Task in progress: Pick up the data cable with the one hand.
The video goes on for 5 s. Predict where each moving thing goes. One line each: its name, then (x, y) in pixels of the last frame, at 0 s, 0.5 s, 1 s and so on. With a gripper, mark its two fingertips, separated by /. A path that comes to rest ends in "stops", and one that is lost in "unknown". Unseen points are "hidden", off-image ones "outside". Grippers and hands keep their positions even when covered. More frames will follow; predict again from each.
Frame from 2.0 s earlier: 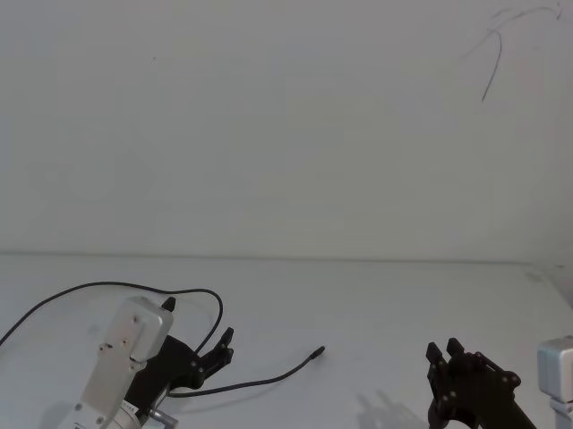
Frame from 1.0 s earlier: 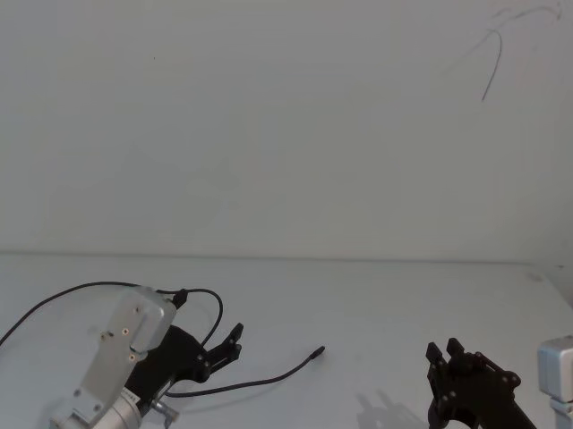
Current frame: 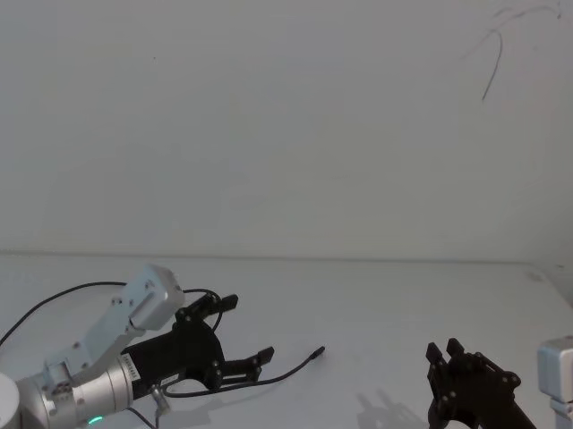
black data cable: (207, 338) (207, 338) (207, 338) (207, 338) (207, 338) (204, 336) (199, 332) (199, 332) (202, 334) (205, 339) (206, 351)
robot's left gripper: (241, 299)/(274, 351) (249, 329)/(273, 387) (250, 342)/(274, 400) (250, 344)/(277, 400) (253, 345)/(278, 400) (259, 356)/(274, 389) (262, 368)/(266, 376) (262, 369)/(264, 373) (266, 348)/(268, 352) (250, 343)/(252, 347) (227, 373)/(229, 377)

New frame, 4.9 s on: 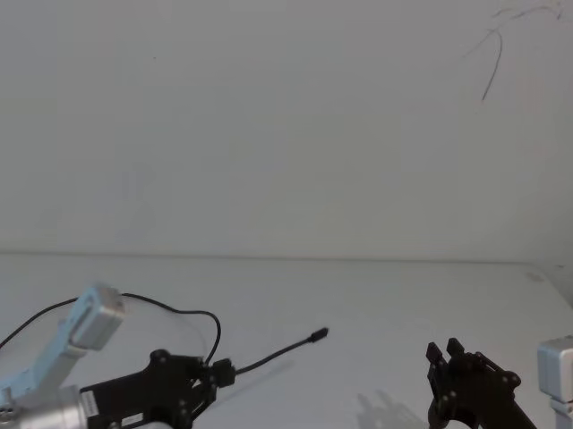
black data cable: (207, 349) (205, 360) (204, 365) stops
black electric screwdriver: (443, 400) (443, 400) (437, 394) (420, 382) (397, 370) (378, 362) (367, 361) (357, 360) (352, 359) (348, 360) (344, 363)
robot's left gripper: (232, 365)/(235, 369) (213, 399)/(215, 403) (208, 416)/(209, 420) (206, 422)/(208, 426) stops
robot's right gripper: (430, 346)/(446, 343) (430, 346)/(446, 342) (427, 344)/(443, 340) (415, 325)/(429, 323) (393, 311)/(406, 311) (379, 303)/(392, 303) (369, 301)/(381, 301) (358, 300)/(369, 299) (350, 302)/(362, 300) (345, 303)/(357, 299) (339, 306)/(351, 302)

